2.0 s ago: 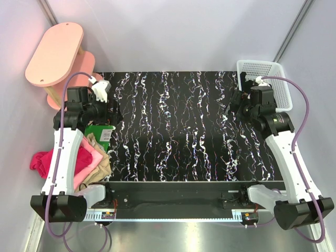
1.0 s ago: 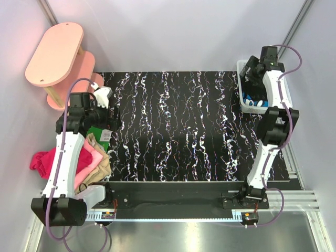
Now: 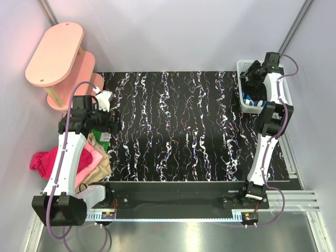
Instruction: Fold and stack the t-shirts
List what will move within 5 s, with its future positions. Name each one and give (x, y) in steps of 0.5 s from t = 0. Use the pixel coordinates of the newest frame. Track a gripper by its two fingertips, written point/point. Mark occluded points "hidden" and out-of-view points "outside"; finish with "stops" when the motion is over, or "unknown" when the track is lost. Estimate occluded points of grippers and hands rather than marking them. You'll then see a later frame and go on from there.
black t-shirt with daisy print: (255, 91) (255, 91) (251, 74) (168, 95) (145, 157) (176, 148) (179, 148) stops
left gripper: (114, 133)/(121, 125) (114, 133)/(121, 125) (115, 135)/(122, 127) (116, 137)/(122, 129) (115, 140)/(122, 132) (116, 148)/(124, 140) (130, 137)/(139, 126) (140, 131)/(148, 120) (140, 129)/(146, 123) (140, 127)/(143, 126) (125, 122)/(130, 118)
right gripper: (241, 77)/(250, 86) (243, 78)/(246, 81) (242, 52)/(245, 55) (166, 78)/(169, 81) (185, 111)/(188, 114) (227, 112)/(229, 115) (205, 130)/(214, 133) (195, 141)/(208, 144) (198, 142)/(210, 146) stops

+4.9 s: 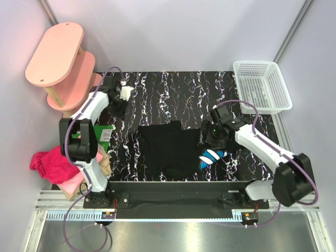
black t-shirt with daisy print: (181, 149) (181, 149) (181, 149) (181, 149) (176, 146) (166, 143) (163, 142) (166, 135) (164, 136) (164, 139) (165, 139)
left gripper: (120, 118)/(123, 117) (144, 138)/(154, 124) (144, 134)/(154, 120) (142, 131)/(147, 126) (136, 126)/(138, 125) (126, 126)/(129, 125) (123, 127)/(125, 126) (114, 116)/(116, 113) (111, 112)/(114, 110) (115, 114)/(117, 111) (115, 114)/(118, 111)
right gripper: (199, 144)/(212, 148) (198, 142)/(211, 145) (199, 140)/(212, 144) (200, 141)/(212, 145) (202, 140)/(215, 145) (196, 134)/(210, 137) (199, 132)/(207, 134) (205, 141)/(215, 144) (196, 132)/(208, 137) (157, 126)/(165, 137) (137, 123)/(142, 138)

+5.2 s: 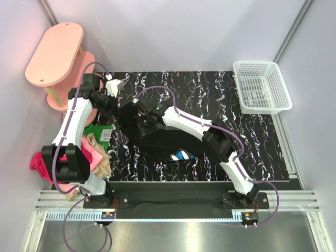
black t-shirt with daisy print: (165, 139) (165, 139) (163, 139) (163, 140) (163, 140) (160, 139) (155, 133) (163, 123) (183, 114) (198, 112) (196, 106)
left gripper: (115, 113)/(118, 111) (114, 112)/(116, 109) (114, 111)/(116, 108) (115, 112)/(118, 110) (114, 115)/(116, 113) (113, 111)/(116, 109) (118, 102)/(120, 100) (112, 99)/(115, 96) (101, 96)/(103, 93) (99, 91)/(102, 87) (105, 83)/(108, 80)
right gripper: (137, 122)/(142, 137) (147, 130)/(152, 144) (158, 131)/(164, 145) (133, 119)/(142, 133) (125, 127)/(137, 139) (122, 142)/(134, 150) (144, 142)/(149, 147) (197, 112)/(201, 116) (263, 97)/(267, 97) (276, 95)/(280, 93) (260, 88)/(264, 86)

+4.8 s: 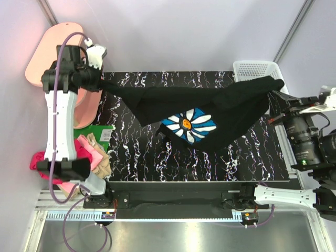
black t-shirt with daisy print: (196, 111) (197, 102) (189, 105) (182, 107) (182, 135) (184, 142) stops
left gripper: (100, 86)/(102, 83) (110, 80)/(113, 78) (112, 91)/(115, 89) (114, 103)/(116, 101) (111, 123)/(113, 121) (109, 128)/(112, 126) (120, 139)/(130, 130) (136, 154)/(151, 142) (143, 150)/(152, 144) (142, 136)/(145, 134) (129, 126)/(132, 124)
right gripper: (270, 92)/(275, 90) (249, 83)/(253, 81) (241, 94)/(244, 95) (233, 105)/(236, 109) (216, 140)/(226, 148) (199, 113)/(211, 119) (198, 98)/(209, 103) (199, 104)/(211, 108) (200, 110)/(211, 113) (201, 110)/(210, 113) (202, 111)/(209, 113)

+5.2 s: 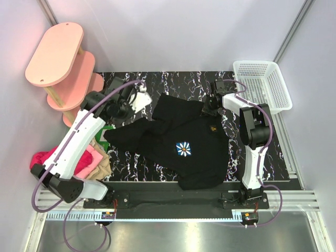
left gripper: (120, 123)/(123, 120) (118, 130)/(124, 129) (121, 127)/(129, 128) (124, 125)/(134, 128) (137, 138)/(146, 122) (138, 146)/(151, 129) (138, 148)/(152, 131) (128, 139)/(139, 121) (131, 141)/(142, 124) (137, 154)/(149, 138) (138, 152)/(150, 138)
right gripper: (203, 112)/(209, 114) (203, 108)/(211, 112) (203, 103)/(213, 109) (202, 97)/(215, 105) (196, 88)/(208, 97) (189, 96)/(202, 103) (186, 98)/(200, 105) (187, 95)/(202, 101) (188, 95)/(202, 100) (184, 97)/(198, 101) (171, 104)/(184, 105)

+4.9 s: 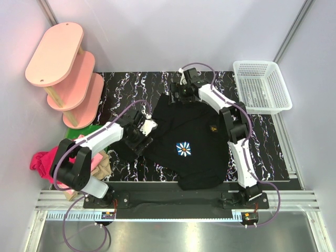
black t-shirt with daisy print: (181, 141) (180, 141) (178, 142) (176, 143) (177, 143) (177, 143) (177, 143) (178, 142) (179, 139) (180, 134) (178, 123)
left gripper: (139, 154)/(152, 140) (135, 138)/(142, 132) (130, 130)/(133, 127) (123, 129)/(127, 127) (125, 139)/(129, 137) (125, 144)/(128, 142) (124, 145)/(127, 143) (124, 144)/(128, 141) (128, 129)/(131, 127) (131, 116)/(134, 114) (121, 106)/(125, 103)
right gripper: (170, 103)/(183, 104) (178, 110)/(191, 110) (183, 115)/(195, 114) (184, 115)/(196, 114) (175, 103)/(186, 105) (159, 106)/(169, 108) (153, 108)/(161, 112) (162, 107)/(166, 110) (182, 93)/(185, 95) (197, 79)/(200, 81) (206, 63)/(209, 66)

